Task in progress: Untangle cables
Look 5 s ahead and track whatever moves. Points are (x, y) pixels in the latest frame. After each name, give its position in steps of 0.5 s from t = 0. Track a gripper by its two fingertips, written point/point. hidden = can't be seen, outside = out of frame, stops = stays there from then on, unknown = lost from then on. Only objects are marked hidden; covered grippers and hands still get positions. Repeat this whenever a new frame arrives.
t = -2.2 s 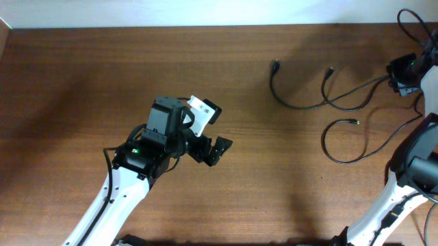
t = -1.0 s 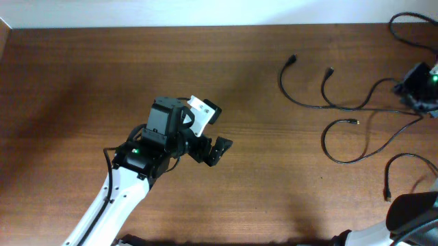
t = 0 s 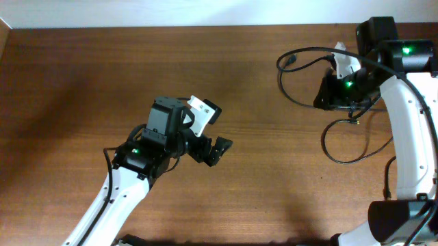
robot's left gripper: (206, 123)/(231, 143) (206, 123)/(231, 143) (206, 123)/(231, 143) (206, 123)/(231, 143) (204, 128)/(230, 147) (194, 128)/(222, 151) (187, 132)/(216, 158) (173, 131)/(206, 157) (149, 127)/(187, 145) (140, 137)/(179, 151) (130, 147)/(166, 151)

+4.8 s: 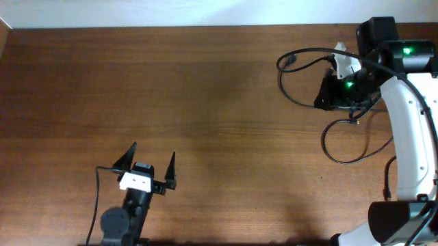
robot's left gripper: (137, 143)/(174, 152) (124, 148)/(161, 150) stops
robot's right gripper: (315, 105)/(325, 105) (315, 105)/(325, 105) (315, 105)/(325, 105) (315, 105)/(325, 105) (315, 100)/(325, 101) (323, 91)/(334, 90) (328, 86)/(340, 85) (321, 107)/(332, 105) (319, 132)/(329, 129) (319, 145)/(329, 142) (317, 147)/(327, 144)

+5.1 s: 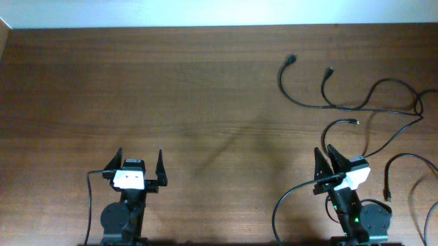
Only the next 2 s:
robot's right gripper: (316, 148)/(327, 146) (326, 148)/(336, 148) stops

